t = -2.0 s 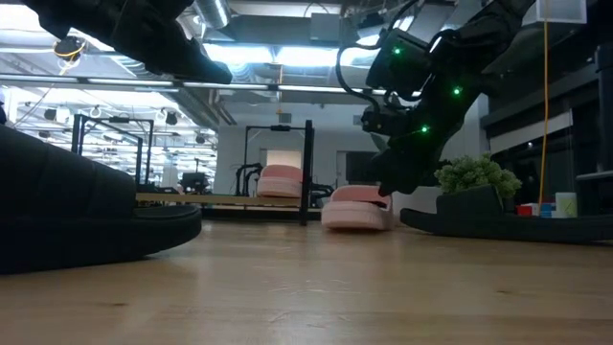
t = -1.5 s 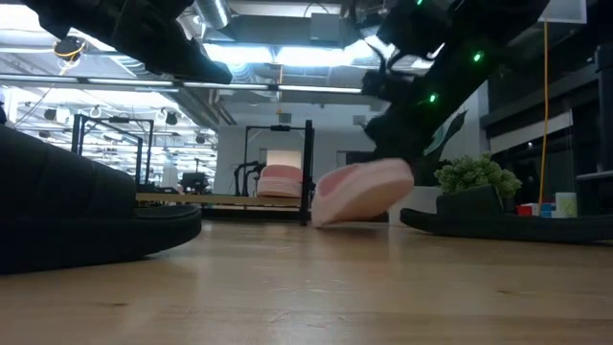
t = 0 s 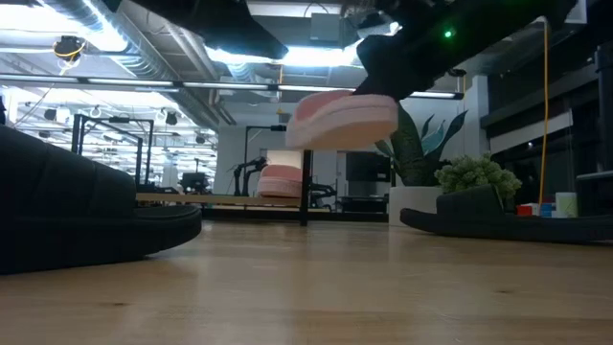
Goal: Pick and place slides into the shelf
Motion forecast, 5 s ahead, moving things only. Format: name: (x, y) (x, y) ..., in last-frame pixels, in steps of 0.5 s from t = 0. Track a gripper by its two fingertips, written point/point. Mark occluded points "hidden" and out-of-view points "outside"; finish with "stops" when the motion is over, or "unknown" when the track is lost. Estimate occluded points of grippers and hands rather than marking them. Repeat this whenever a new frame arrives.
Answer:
pink slide sandal: (342, 121) (352, 103) (348, 98) (342, 94) (334, 94) (327, 95) (322, 94) (317, 94) (308, 98) (283, 58) (255, 66)
robot's left gripper: (285, 54)/(286, 52) (285, 40)/(287, 39) (307, 47)/(311, 49) (310, 72)/(315, 79) (304, 77)/(309, 85) (303, 79)/(308, 87) (304, 81)/(307, 86) (305, 83)/(305, 83) (296, 83)/(296, 83) (274, 37)/(274, 37) (236, 45)/(236, 45)
robot's right gripper: (353, 97)/(354, 97) (364, 83)/(364, 83) (359, 75)/(359, 75) (358, 73)/(359, 73) (356, 73)/(357, 73) (353, 73)/(354, 73) (351, 71)/(352, 71) (350, 71)/(352, 71) (345, 67)/(356, 65) (356, 53)/(367, 49) (360, 32)/(361, 32)

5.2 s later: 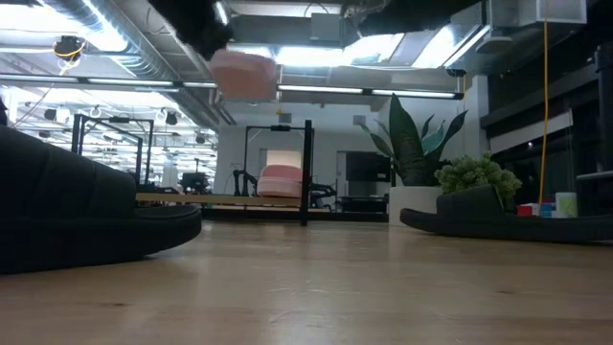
pink slide sandal: (244, 76) (234, 119) (227, 141) (228, 158) (232, 174) (234, 174) (234, 175) (233, 177) stops
robot's left gripper: (230, 64)/(230, 64) (221, 106)/(221, 106) (213, 131)/(213, 131) (217, 147)/(217, 147) (223, 160)/(223, 160) (226, 161)/(226, 161) (229, 162)/(229, 163) (228, 165)/(229, 167) stops
robot's right gripper: (364, 32)/(364, 32) (375, 67)/(375, 67) (375, 66)/(375, 66) (375, 67)/(375, 67) stops

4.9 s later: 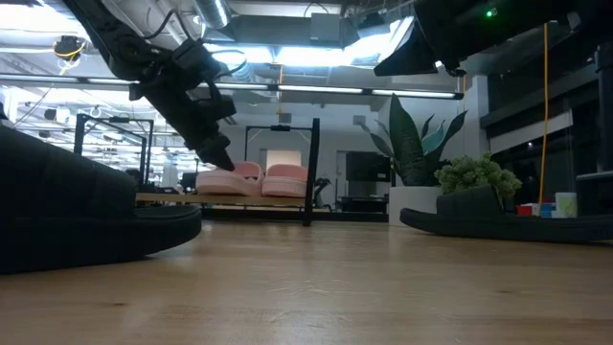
robot's left gripper: (228, 163)/(233, 168) (234, 155)/(238, 159) (206, 145)/(208, 148) (200, 163)/(200, 163) (196, 186)/(196, 186) (204, 184)/(204, 184) (203, 162)/(203, 162) (204, 86)/(204, 86) (205, 65)/(205, 65) (202, 55)/(202, 55) (202, 52)/(202, 52)
robot's right gripper: (376, 70)/(376, 70) (376, 70)/(376, 70) (376, 71)/(376, 71) (376, 71)/(376, 71) (376, 71)/(376, 71) (376, 71)/(376, 71) (376, 71)/(376, 72) (376, 72)/(376, 72) (387, 60)/(387, 60) (465, 98)/(465, 98) (488, 118)/(488, 118)

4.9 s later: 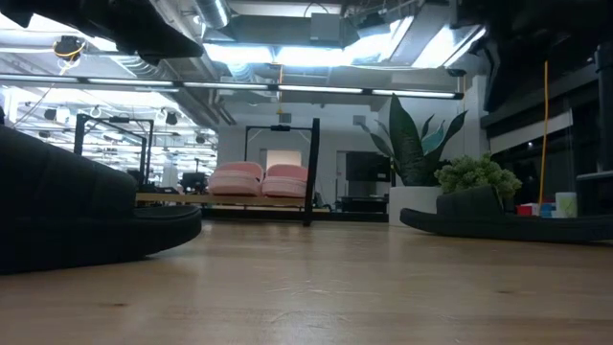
black slide sandal: (503, 218) (503, 218) (503, 218) (503, 218) (503, 218) (503, 218) (502, 218) (501, 217) (495, 217) (468, 212) (428, 185)
robot's right gripper: (489, 113)/(488, 113) (495, 143)/(491, 141) (515, 168)/(499, 160) (508, 188)/(497, 180) (497, 190)/(486, 182) (499, 192)/(488, 184) (503, 202)/(492, 194) (491, 200)/(483, 193) (478, 196)/(476, 195) (441, 192)/(441, 192) (408, 166)/(408, 166)

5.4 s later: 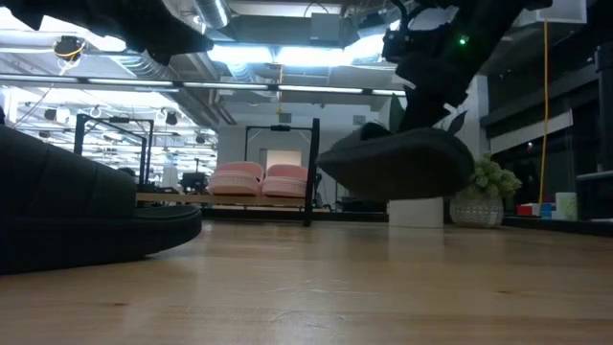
black slide sandal: (397, 163) (382, 148) (374, 103) (358, 94) (343, 85) (324, 70) (311, 54) (312, 53) (306, 49) (297, 58) (289, 63)
robot's left gripper: (212, 46)/(212, 46) (224, 28)/(224, 28) (228, 24)/(228, 24) (230, 32)/(230, 32) (230, 42)/(230, 42) (230, 41)/(230, 41) (231, 37)/(231, 37) (231, 36)/(231, 35) outside (265, 7)/(272, 6) (276, 29)/(285, 35)
robot's right gripper: (394, 146)/(394, 146) (386, 128)/(386, 128) (375, 90)/(375, 90) (361, 70)/(361, 70) (342, 69)/(342, 69) (335, 49)/(335, 49) (320, 39)/(320, 39) (320, 39)/(320, 39) (323, 36)/(323, 36) (312, 46)/(312, 46) (310, 42)/(310, 42)

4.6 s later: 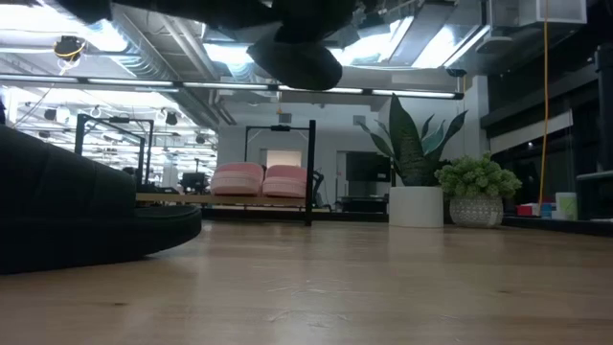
black slide sandal: (295, 59) (287, 64) (284, 67) (284, 66) (283, 66) (277, 65) (250, 57) (228, 55) (207, 54) (193, 61) (189, 83)
robot's left gripper: (272, 14)/(279, 15) (273, 32)/(282, 38) (270, 38)/(279, 45) (268, 39)/(276, 47) (271, 42)/(273, 44) (271, 43)/(272, 43) (258, 35)/(258, 35) (229, 21)/(229, 21) (199, 26)/(199, 26) (192, 48)/(192, 48) (178, 73)/(178, 73)
robot's right gripper: (311, 44)/(311, 44) (309, 41)/(309, 41) (306, 37)/(306, 37) (306, 36)/(306, 36) (306, 37)/(306, 37) (304, 37)/(304, 37) (294, 37)/(301, 34) (314, 25)/(316, 24) (338, 61)/(338, 61) (333, 78)/(333, 78) (373, 62)/(374, 62)

